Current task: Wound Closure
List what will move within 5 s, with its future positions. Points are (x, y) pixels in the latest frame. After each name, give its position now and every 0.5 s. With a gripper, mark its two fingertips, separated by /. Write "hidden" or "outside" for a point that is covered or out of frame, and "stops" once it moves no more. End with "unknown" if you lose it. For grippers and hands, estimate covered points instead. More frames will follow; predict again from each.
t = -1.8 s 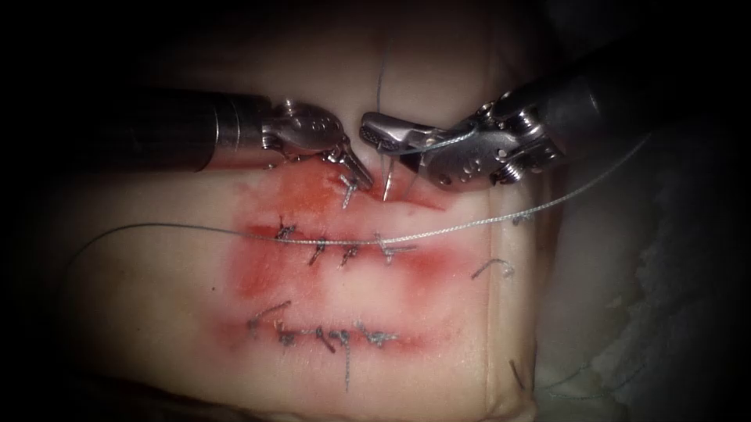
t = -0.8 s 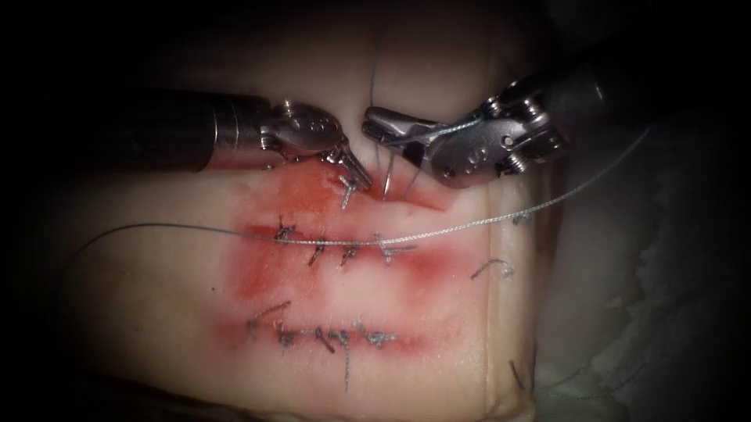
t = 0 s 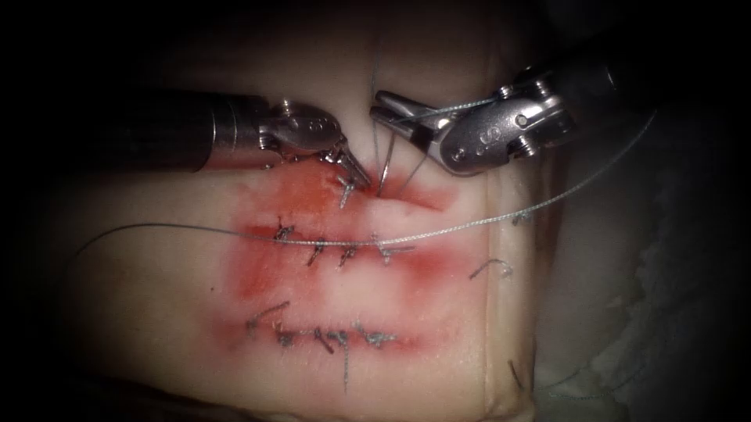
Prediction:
curved suture needle: (387, 158) (388, 156) (388, 155) (387, 153) (386, 152) (388, 150) (393, 145) stops
right gripper: (378, 95)/(372, 111) (383, 95)/(375, 111) (384, 94)/(376, 111) (385, 93)/(376, 110) (387, 92)/(377, 109) (391, 91)/(380, 108) (395, 82)/(386, 98) (396, 79)/(387, 95) (399, 78)/(390, 94) stops

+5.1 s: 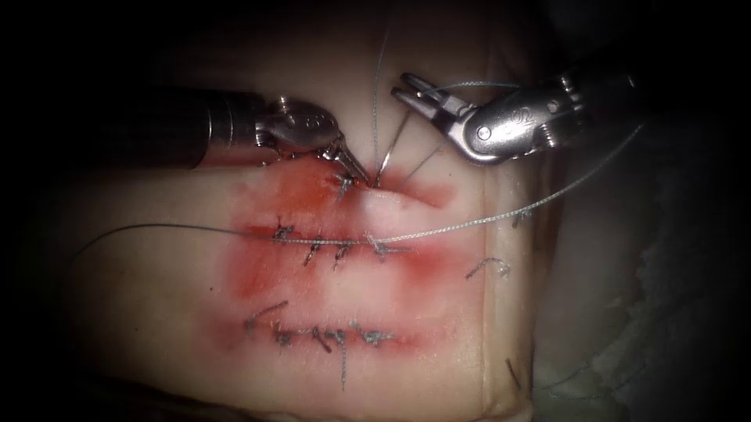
curved suture needle: (393, 145) (393, 157) (393, 169) (395, 176) (391, 175) (385, 180) (381, 190) (378, 196) (370, 208) (354, 207) (318, 161)
gray suture thread: (429, 234) (437, 240) (444, 245) (450, 246) (454, 246) (456, 244) (458, 245) (458, 245) (452, 246) (428, 235) (425, 239)
left gripper: (374, 185)/(368, 190) (371, 172)/(365, 178) (367, 159)/(361, 166) (373, 121)/(356, 145) (312, 214)/(285, 255) (328, 213)/(300, 265) (351, 180)/(323, 234) (370, 210)/(347, 257) (375, 231)/(364, 252) (370, 221)/(365, 231) (344, 115)/(341, 125)
right gripper: (402, 76)/(393, 91) (405, 88)/(396, 102) (408, 100)/(398, 113) (414, 109)/(406, 122) (398, 125)/(394, 135) (386, 138)/(386, 145) (379, 151)/(379, 158) (377, 154)/(377, 161) (387, 159)/(383, 176) (423, 156)/(404, 208) (409, 161)/(393, 203)

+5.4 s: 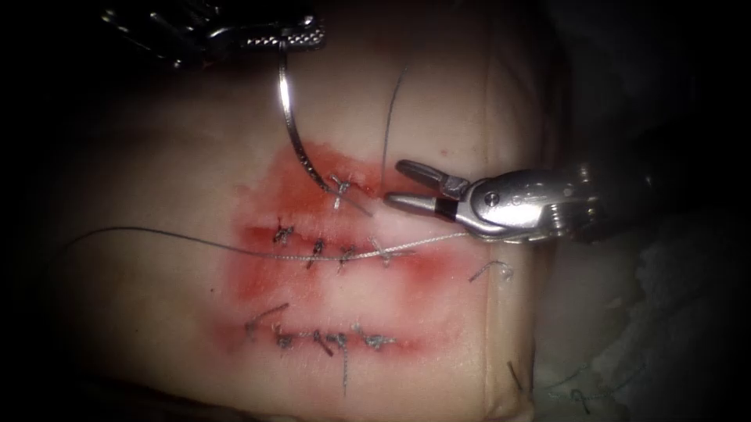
curved suture needle: (290, 123) (260, 58) (274, 46) hidden hidden hidden (16, 223) (90, 267) (106, 272) (120, 278) (121, 282)
gray suture thread: (422, 241) (425, 240) (428, 245) (391, 251) (386, 255) (391, 258) (311, 286) (304, 293) (307, 293) (309, 293) (359, 286)
left gripper: (323, 29)/(323, 41) outside outside outside outside outside outside (99, 305)/(95, 314) (113, 310)/(109, 319) (126, 316)/(122, 325) (128, 321)/(123, 330)
right gripper: (398, 165)/(385, 199) (370, 149)/(366, 163) (315, 214)/(316, 224) (366, 384)/(371, 386) outside outside (563, 291)/(569, 339) (440, 232)/(441, 240) (409, 240)/(420, 261) (377, 253)/(395, 282) (435, 270)/(441, 284)

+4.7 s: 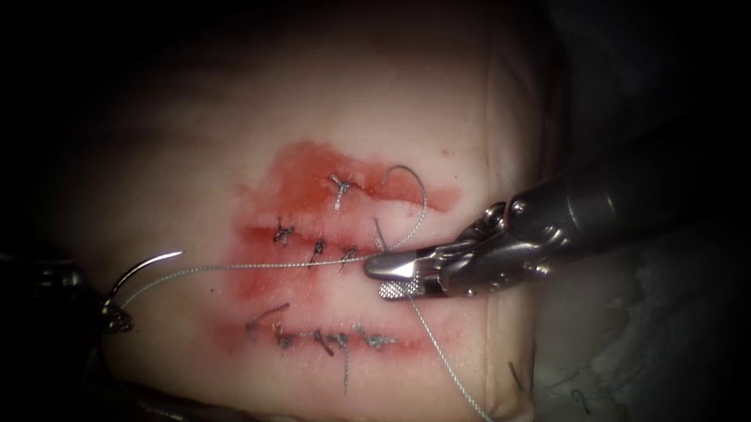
gray suture thread: (309, 293) (393, 281) (411, 239) (417, 232) (419, 225) (399, 223) (399, 223) (399, 223) (399, 223) (419, 221) (443, 218)
right gripper: (365, 266)/(380, 291) (481, 272)/(482, 280) outside outside outside outside (548, 130)/(553, 200) (512, 150)/(519, 209) (453, 184)/(464, 224) (496, 198)/(505, 227) (565, 207)/(571, 226)

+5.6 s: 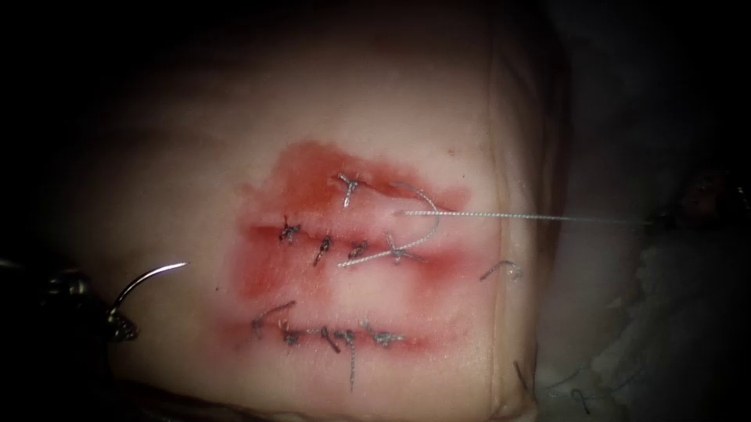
curved suture needle: (127, 290) (130, 291) (134, 293) (137, 294) (124, 260) (112, 226) (99, 192) (146, 169) (194, 147) stops
gray suture thread: (473, 215) (467, 214) (462, 214) (456, 213) (443, 226) (430, 239) (417, 252) (399, 255) (381, 258) stops
left gripper: (136, 329)/(131, 339) (140, 331)/(135, 340) (143, 332)/(138, 341) (147, 333)/(142, 342) (137, 284)/(131, 293) (126, 235)/(121, 244) (116, 186)/(110, 195) (165, 189)/(160, 196) (215, 191)/(210, 197) (273, 160)/(285, 193) (309, 141)/(330, 191)
right gripper: (648, 217)/(650, 225) (575, 191)/(577, 200) (502, 165)/(503, 175) (429, 140)/(429, 150) (466, 129)/(461, 150) (503, 118)/(493, 149) (540, 107)/(524, 149) (566, 83)/(553, 121) (593, 59)/(582, 94) (607, 54)/(593, 87) (627, 61)/(614, 89)

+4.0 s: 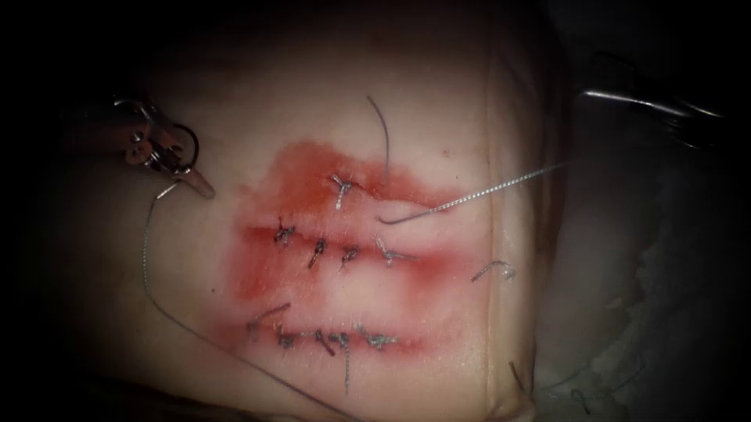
curved suture needle: (194, 147) (196, 147) (197, 148) (197, 148) (197, 148) (197, 148) (197, 148) (200, 147) (207, 146) (212, 153) (214, 153)
gray suture thread: (381, 258) (381, 258) (381, 258) (381, 258) (381, 258) (381, 258) (381, 258) (365, 260) (330, 266) (331, 270) (339, 266)
left gripper: (215, 191)/(210, 197) (273, 160)/(285, 193) (309, 141)/(330, 191) outside outside outside outside outside (365, 132)/(360, 139) (304, 129)/(301, 135) (378, 75)/(377, 81)
right gripper: (593, 59)/(582, 94) (607, 54)/(593, 87) (627, 61)/(614, 89) (658, 84)/(650, 102) (690, 108)/(685, 116) outside outside outside outside (539, 159)/(552, 208) (389, 168)/(390, 184)

